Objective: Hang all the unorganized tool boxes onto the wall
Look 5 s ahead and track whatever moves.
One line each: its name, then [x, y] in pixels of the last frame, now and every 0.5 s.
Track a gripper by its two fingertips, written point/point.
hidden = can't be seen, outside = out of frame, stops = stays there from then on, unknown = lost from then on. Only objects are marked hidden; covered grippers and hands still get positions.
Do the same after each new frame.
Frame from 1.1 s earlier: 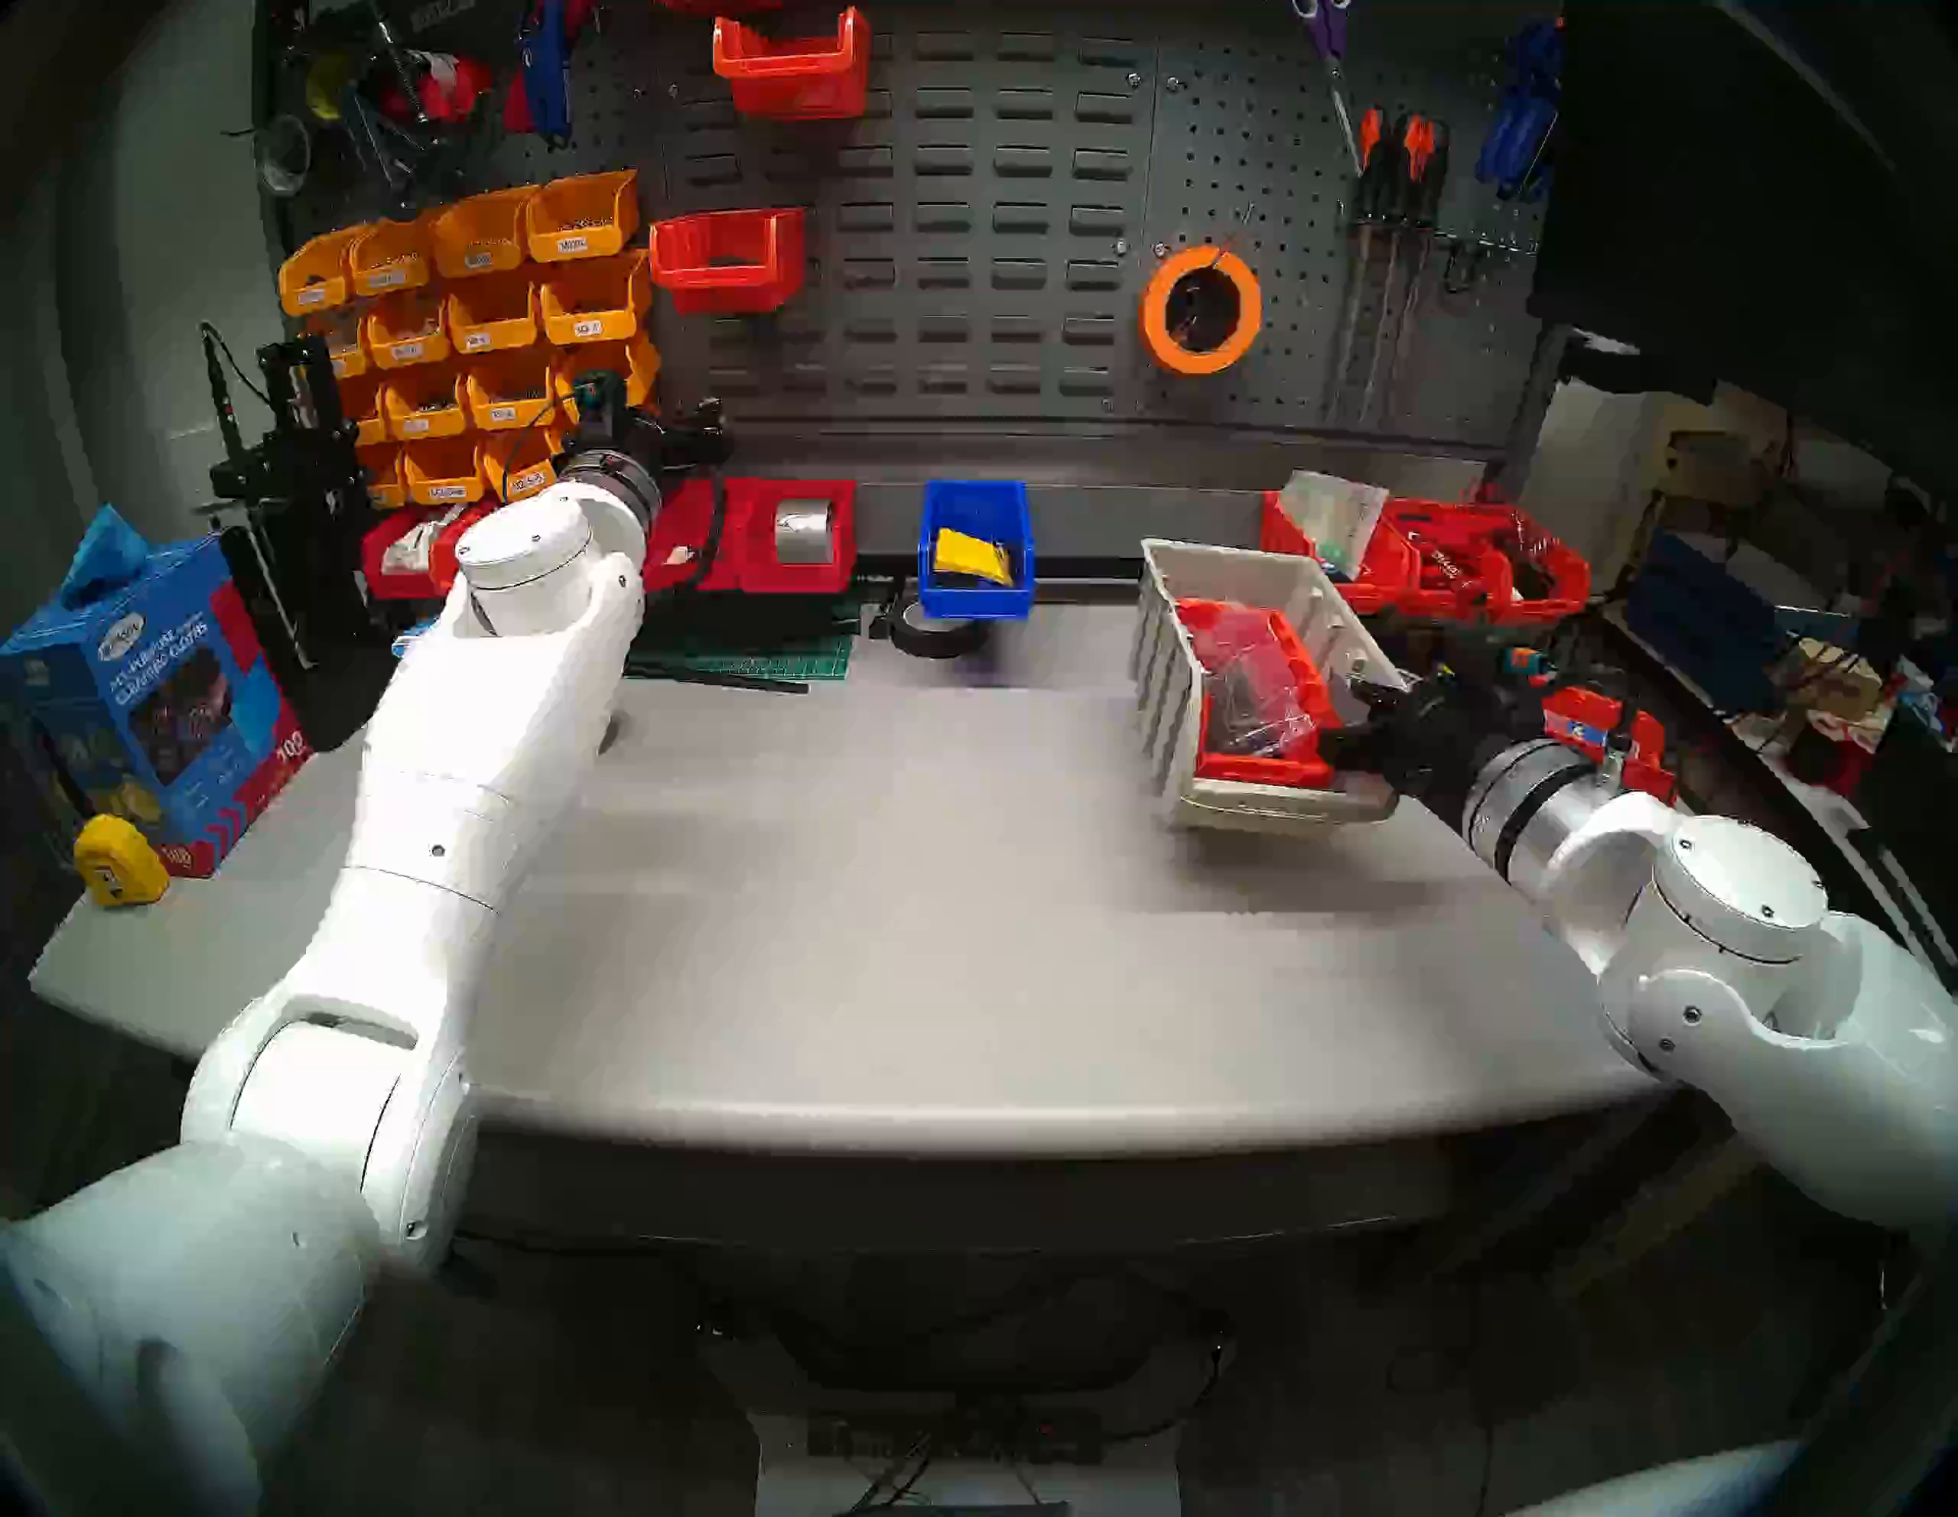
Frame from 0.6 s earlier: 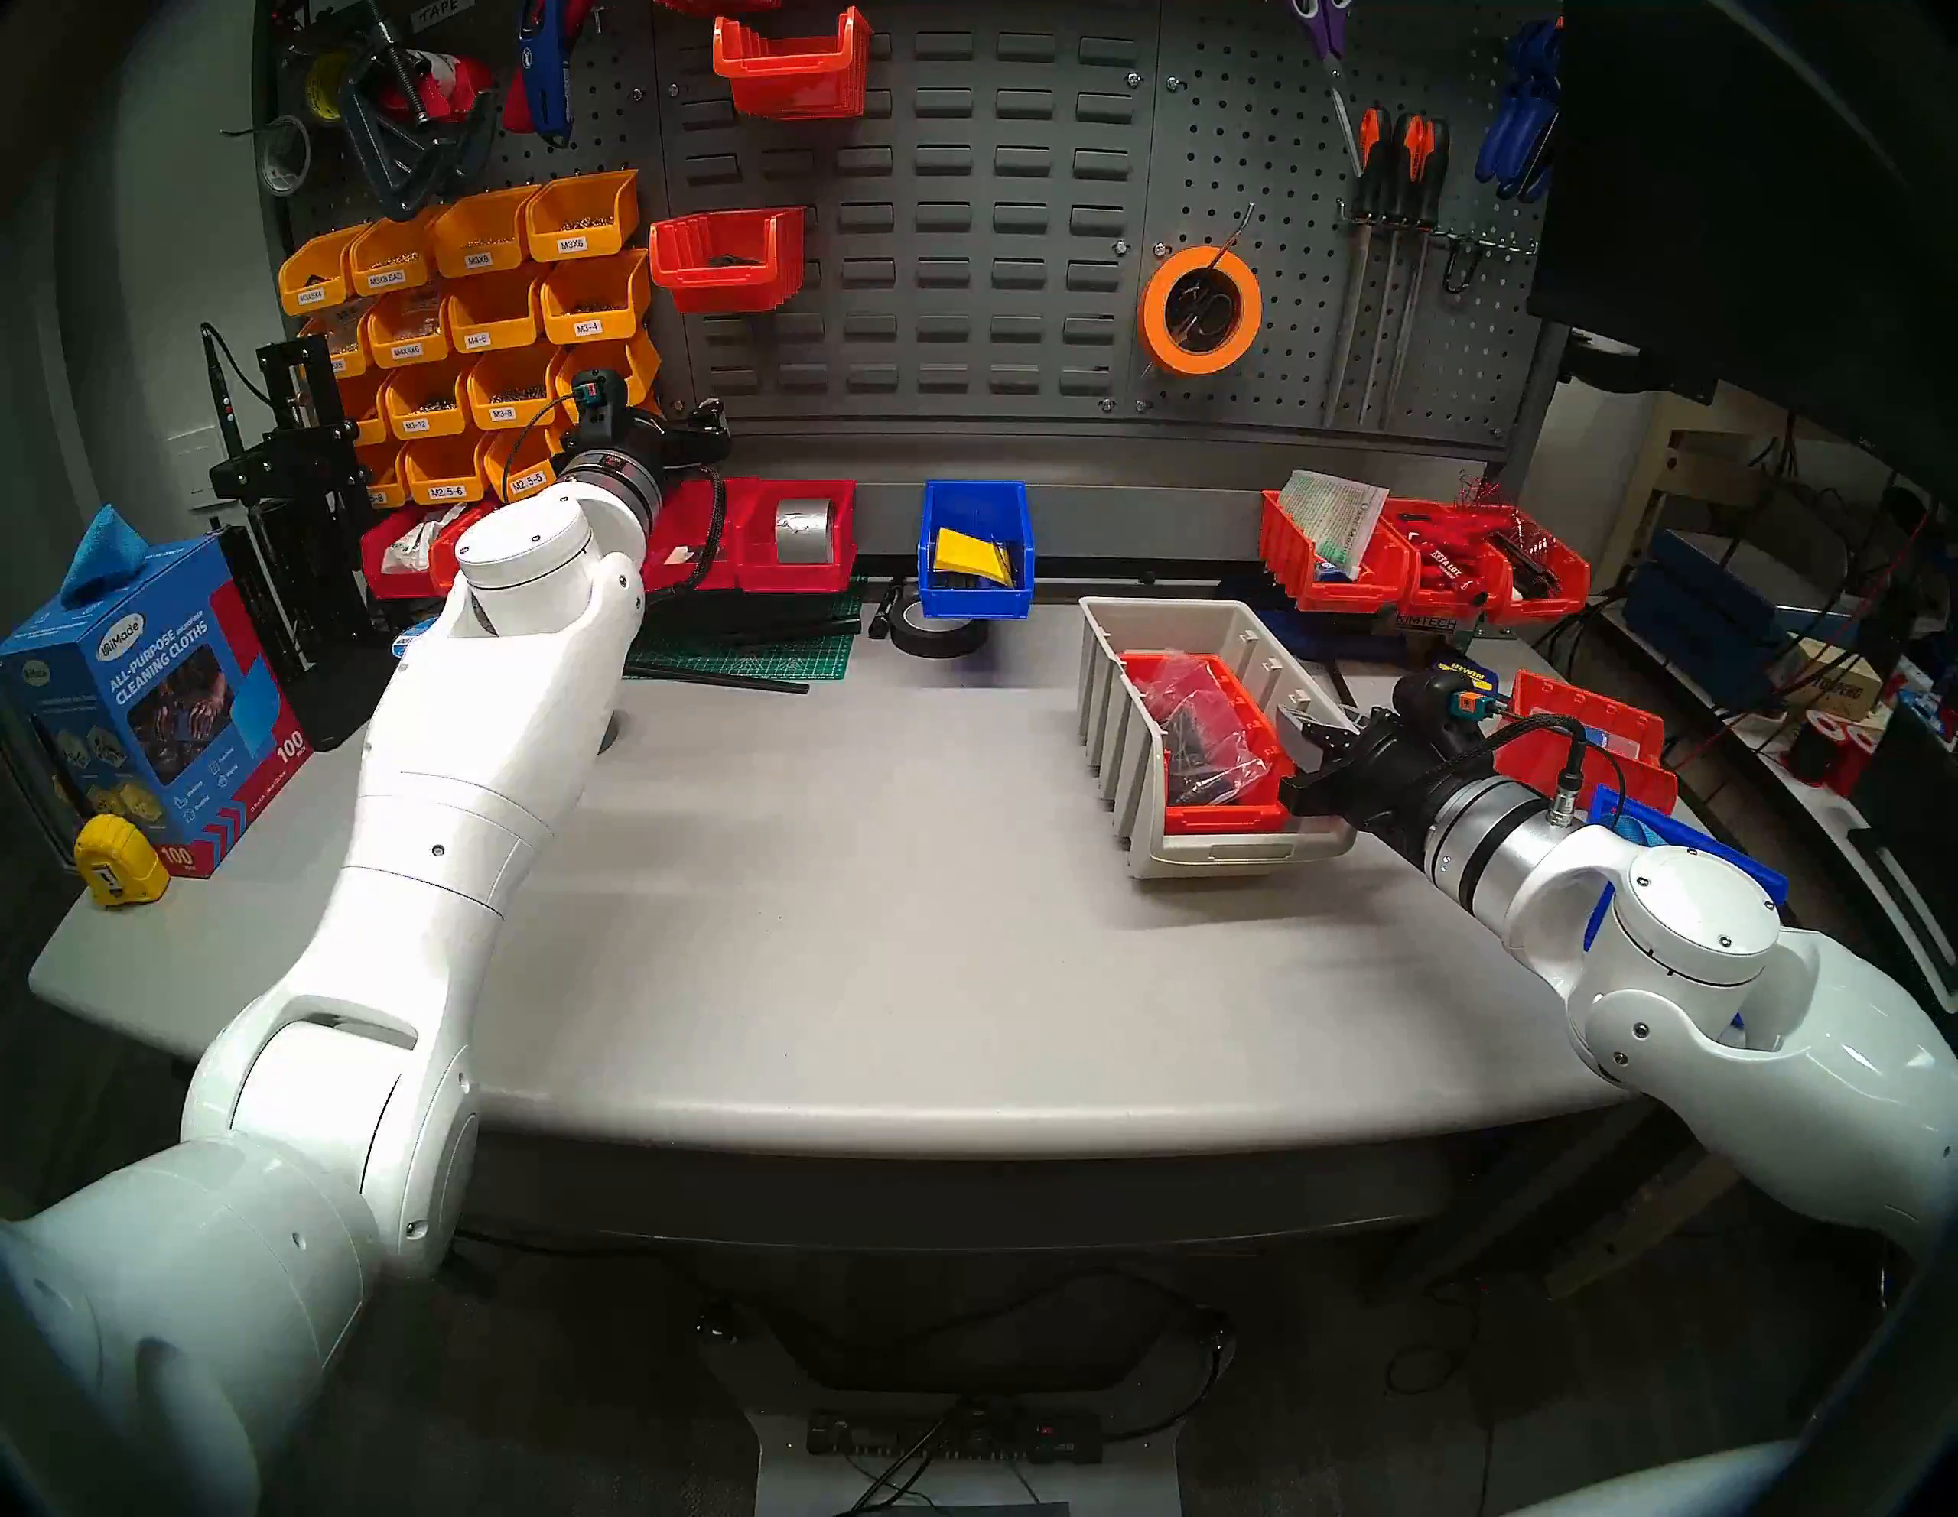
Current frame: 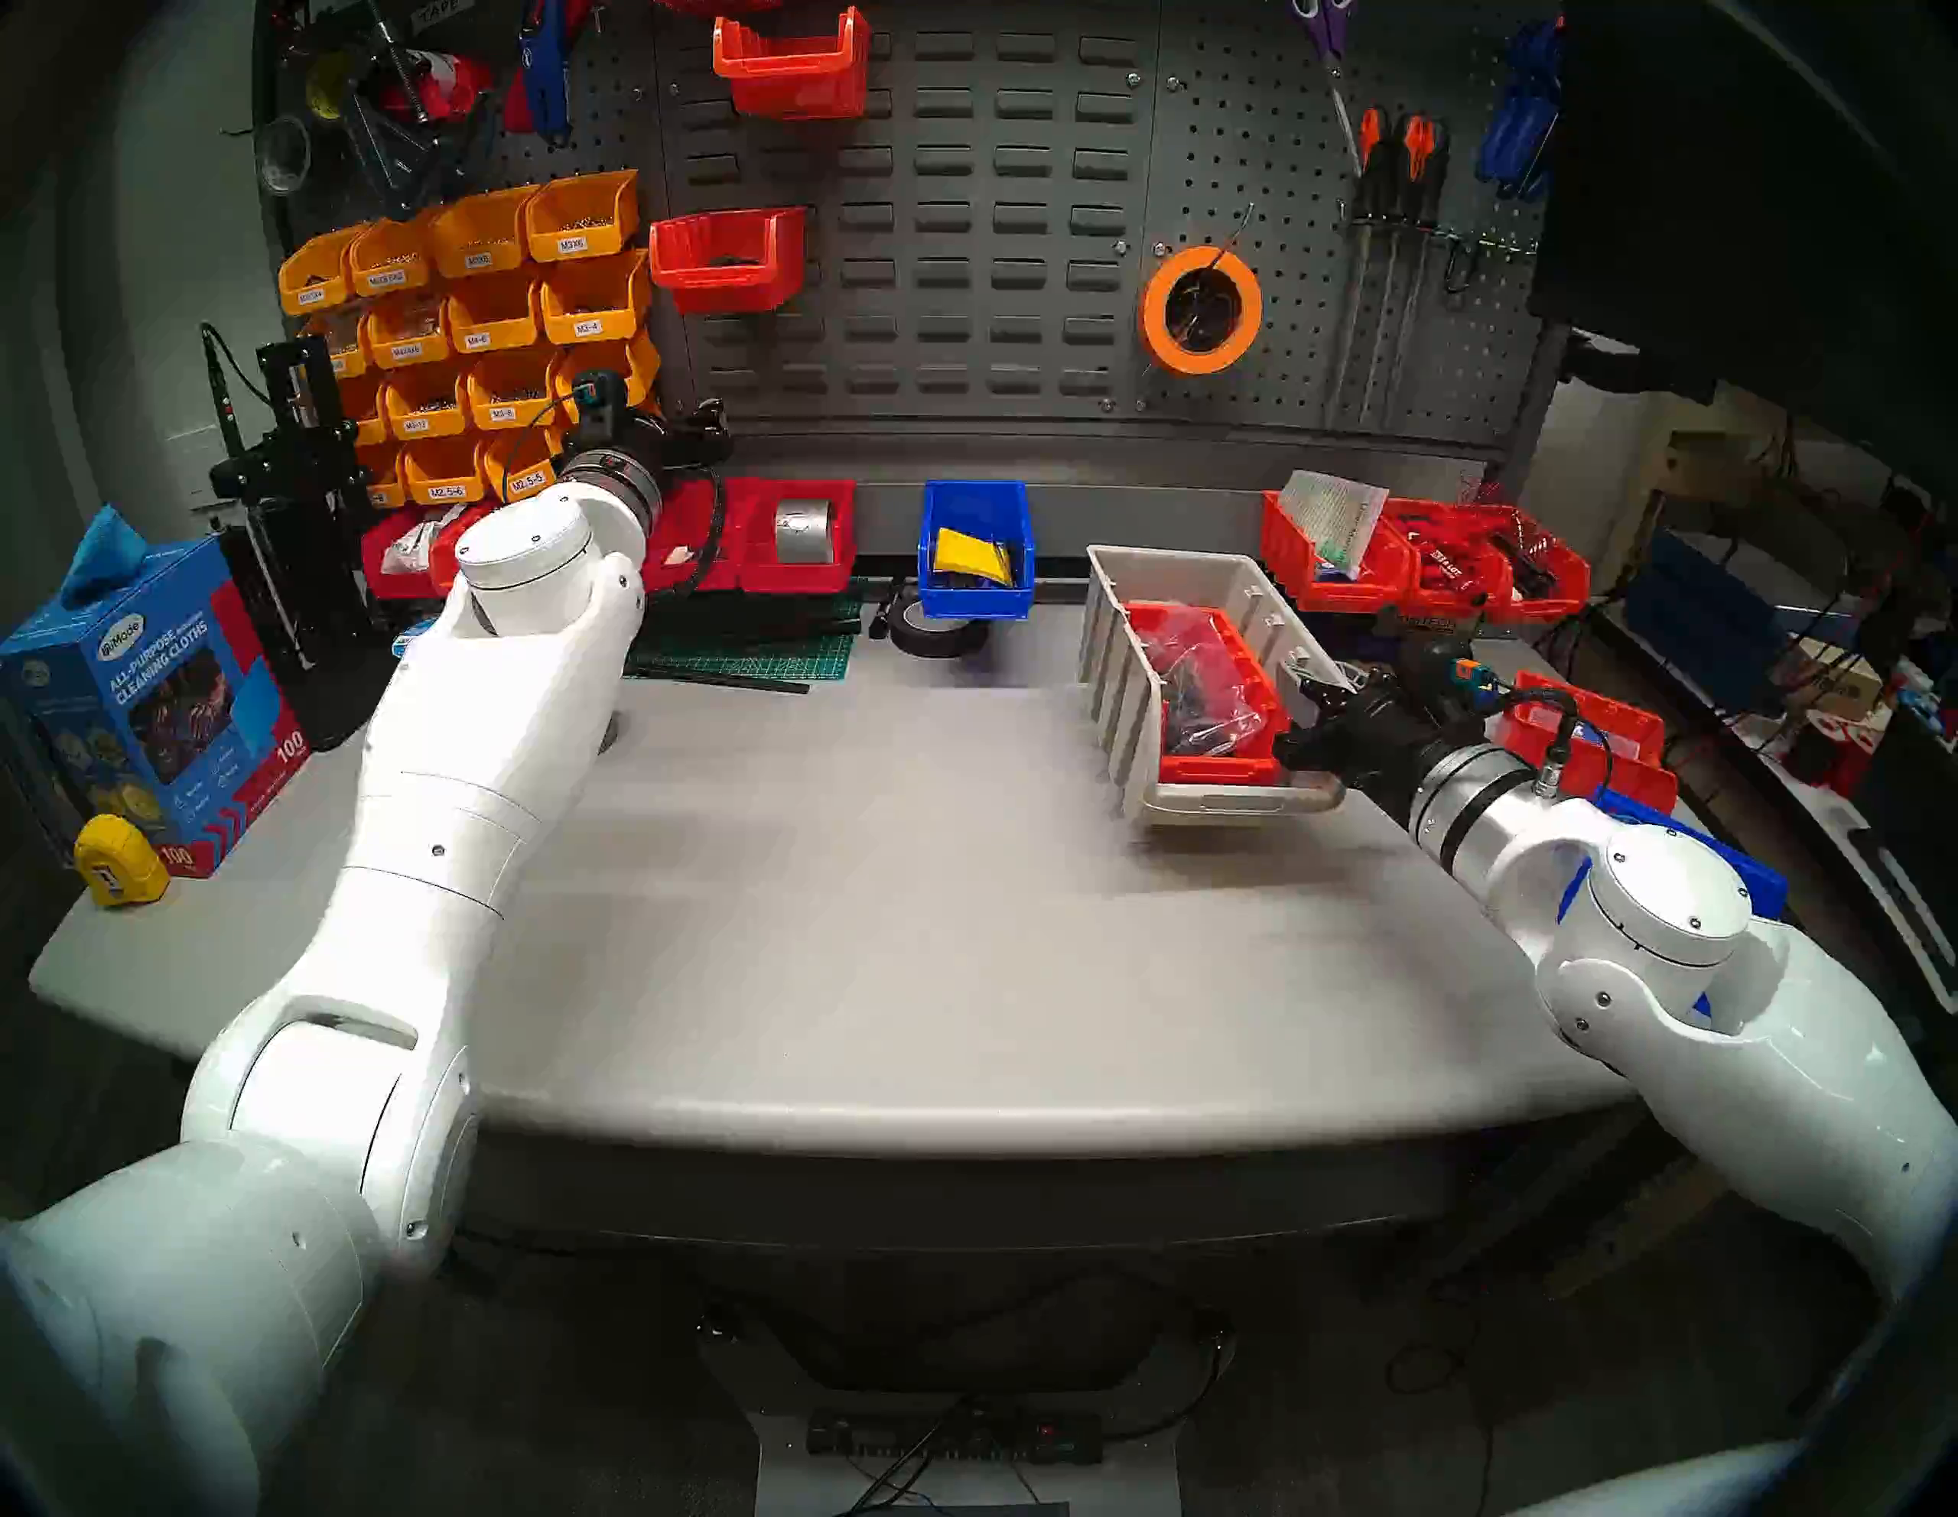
gray bin holding a red bin: [1205, 688] [1205, 636] [1199, 642] [1190, 620] [1171, 603] [1152, 590] stops
robot's right gripper: [1332, 683]/[1309, 687] [1329, 642]/[1306, 643] [1312, 625]/[1288, 625] [1295, 605]/[1271, 605] [1270, 590]/[1246, 590] [1249, 569]/[1227, 570] [1257, 540]/[1236, 540] [1250, 502]/[1248, 502] [1234, 473]/[1232, 473] [1279, 389]/[1277, 389] [1343, 367]/[1246, 383]

